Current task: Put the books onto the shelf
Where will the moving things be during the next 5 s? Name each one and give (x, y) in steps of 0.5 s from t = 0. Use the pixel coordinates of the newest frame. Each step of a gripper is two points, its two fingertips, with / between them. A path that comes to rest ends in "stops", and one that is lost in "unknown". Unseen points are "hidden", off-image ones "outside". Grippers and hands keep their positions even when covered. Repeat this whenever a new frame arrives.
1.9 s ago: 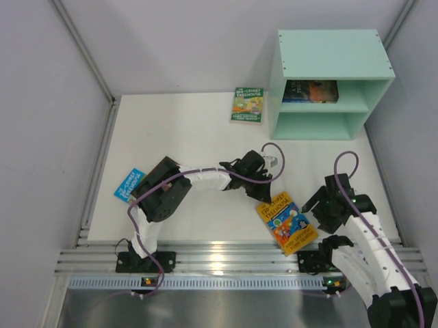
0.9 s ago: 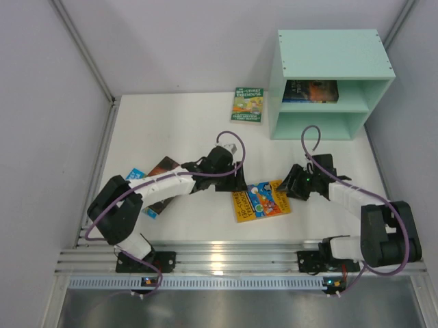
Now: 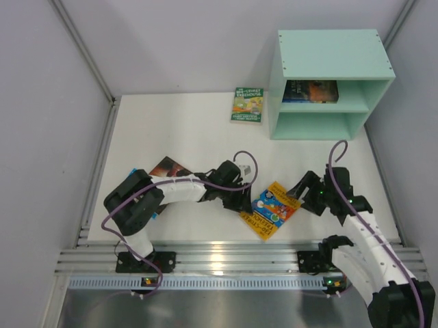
yellow and blue book: (271, 210) (270, 212) (268, 210) (265, 207) (264, 204) (263, 201) (266, 196) (296, 173) (323, 150) (324, 135) (311, 126)
robot's left gripper: (242, 210)/(252, 212) (248, 201)/(258, 202) (251, 199)/(251, 199) (248, 199)/(248, 199) (247, 199)/(247, 199) (247, 198)/(247, 198) (235, 194)/(244, 190) (221, 167)/(236, 164) (211, 173)/(226, 168) (212, 163)/(228, 158) (214, 160)/(231, 156)
robot's right gripper: (287, 194)/(301, 205) (289, 207)/(302, 218) (281, 201)/(295, 213) (270, 199)/(285, 209) (267, 193)/(281, 202) (262, 197)/(269, 203) (269, 195)/(271, 197) (303, 168)/(304, 171) (325, 151)/(325, 155) (327, 134)/(326, 138) (311, 128)/(311, 131)

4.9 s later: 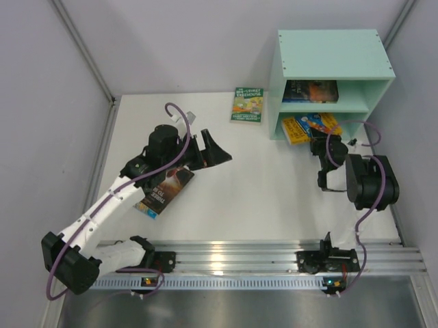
yellow and blue book: (311, 126) (307, 121) (303, 120) (300, 123) stops
robot's left gripper: (214, 161)/(231, 156) (216, 159)/(232, 156) (216, 159)/(232, 156) (215, 160)/(231, 156) (216, 161)/(231, 157) (216, 161)/(231, 157) (217, 161)/(232, 157) (217, 161)/(232, 157) (218, 162)/(232, 157) (218, 162)/(233, 157) (200, 153)/(217, 144)
robot's right gripper: (312, 128)/(311, 131) (308, 122)/(308, 125) (298, 123)/(298, 127) (293, 124)/(294, 133) (291, 128)/(292, 135) (291, 127)/(291, 131) (291, 125)/(291, 128) (289, 123)/(290, 128) (285, 121)/(287, 131) (284, 124)/(286, 134) (285, 133)/(288, 145)

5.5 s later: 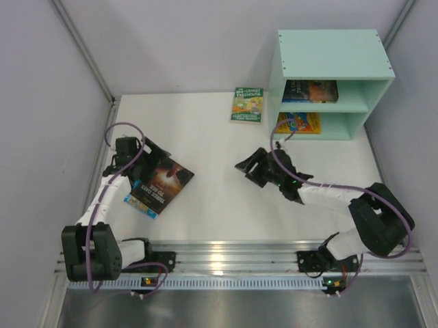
dark brown book: (162, 185) (162, 185) (162, 185) (178, 186) (208, 188) (223, 193) (230, 194) (257, 180) (315, 132) (326, 117) (334, 103)
robot's left gripper: (156, 172)/(169, 154) (143, 180)/(155, 161) (147, 183)/(159, 165) (154, 183)/(166, 166) (185, 186)/(196, 180) (201, 191)/(204, 190) (207, 192)/(208, 191) (202, 168)/(218, 161) (202, 166)/(217, 159) (204, 168)/(218, 161) (206, 171)/(220, 163)
robot's right gripper: (238, 165)/(247, 174) (189, 181)/(198, 188) (178, 181)/(183, 187) (191, 182)/(191, 183) (233, 187)/(233, 188) (238, 187)/(240, 190) (233, 196)/(233, 197) (263, 181)/(263, 182) (317, 137)/(317, 138) (329, 123)/(329, 124) (336, 105)/(336, 107)

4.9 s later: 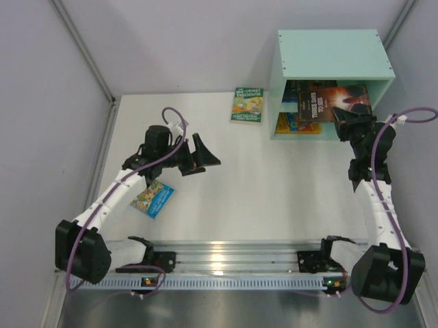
dark brown book: (335, 104) (328, 98) (321, 93) (314, 87) stops
robot's left gripper: (206, 169)/(220, 162) (207, 169)/(221, 162) (208, 168)/(222, 160) (209, 164)/(223, 156) (209, 161)/(223, 154) (209, 161)/(223, 153) stops
robot's right gripper: (335, 109)/(335, 110) (335, 99)/(335, 100) (328, 89)/(328, 90) (316, 83)/(316, 84) (311, 82)/(311, 84) (308, 81)/(308, 88) (307, 82)/(307, 90) (306, 84)/(307, 91) (306, 89)/(306, 91) (305, 88)/(306, 91) (305, 89)/(306, 95)

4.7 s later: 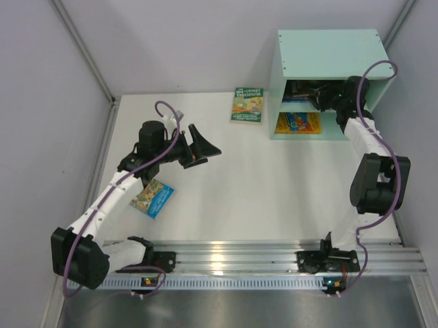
robot's left gripper: (208, 159)/(220, 151) (207, 159)/(220, 152) (209, 160)/(222, 153) (209, 160)/(222, 152) (209, 160)/(222, 153) (210, 161)/(223, 153) (210, 161)/(223, 153) (210, 161)/(223, 153) (210, 161)/(223, 154) (211, 162)/(224, 154) (207, 144)/(224, 138)
robot's right gripper: (305, 88)/(306, 94) (305, 90)/(306, 97) (306, 94)/(306, 99) (308, 95)/(308, 98) (306, 96)/(307, 99) (306, 93)/(307, 95) (305, 93)/(305, 94) (305, 93)/(305, 94) (304, 90)/(305, 96) (303, 91)/(304, 100) (306, 93)/(313, 110)

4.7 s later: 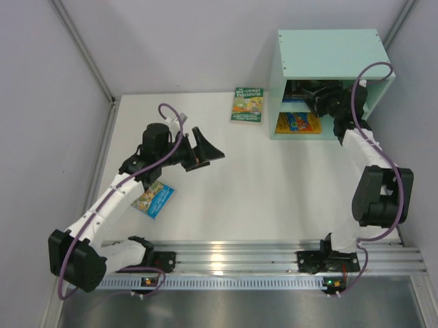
green book: (247, 105) (247, 105) (247, 105) (247, 105) (247, 105) (244, 107) (239, 111) (229, 126) (222, 136) stops
robot's left gripper: (210, 162)/(223, 154) (209, 131)/(226, 125) (215, 119)/(230, 116) (219, 119)/(232, 118) (225, 113)/(235, 112) (231, 118)/(235, 117) (222, 124)/(225, 124) (214, 154)/(219, 152) (192, 106)/(205, 104) (200, 129)/(212, 127) (204, 135)/(216, 134)
robot's right gripper: (304, 89)/(306, 99) (306, 108)/(317, 123) (298, 150)/(311, 160) (298, 151)/(312, 160) (299, 150)/(312, 159) (298, 152)/(312, 162) (298, 153)/(311, 162) (296, 158)/(309, 167) (296, 160)/(310, 168) (298, 161)/(313, 169) (299, 166)/(314, 173)

